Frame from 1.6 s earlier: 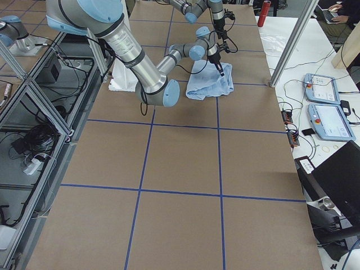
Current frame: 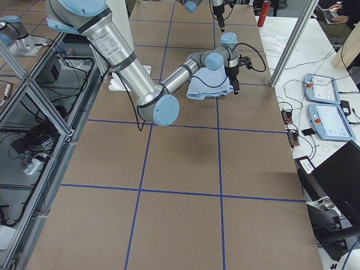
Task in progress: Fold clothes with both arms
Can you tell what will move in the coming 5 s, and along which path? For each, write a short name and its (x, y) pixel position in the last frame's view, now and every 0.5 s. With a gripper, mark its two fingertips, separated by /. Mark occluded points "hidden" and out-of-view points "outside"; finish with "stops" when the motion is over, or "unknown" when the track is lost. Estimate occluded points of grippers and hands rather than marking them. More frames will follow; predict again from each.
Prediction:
robot's left gripper: (221, 25)/(222, 31) (221, 5)/(220, 12) outside outside outside outside outside stops
robot's right gripper: (232, 87)/(236, 96) (229, 116)/(236, 128) (214, 149)/(222, 165) (208, 161)/(215, 178) (206, 170)/(210, 189) (199, 172)/(201, 192) (199, 170)/(198, 191) (199, 170)/(198, 191) (197, 172)/(196, 194) (194, 173)/(192, 194) (194, 174)/(192, 196)

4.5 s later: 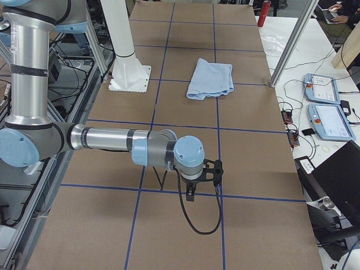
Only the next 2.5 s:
robot's right gripper: (194, 173)/(192, 195) (194, 174)/(192, 196) (193, 178)/(190, 200) (192, 180)/(190, 201) stops

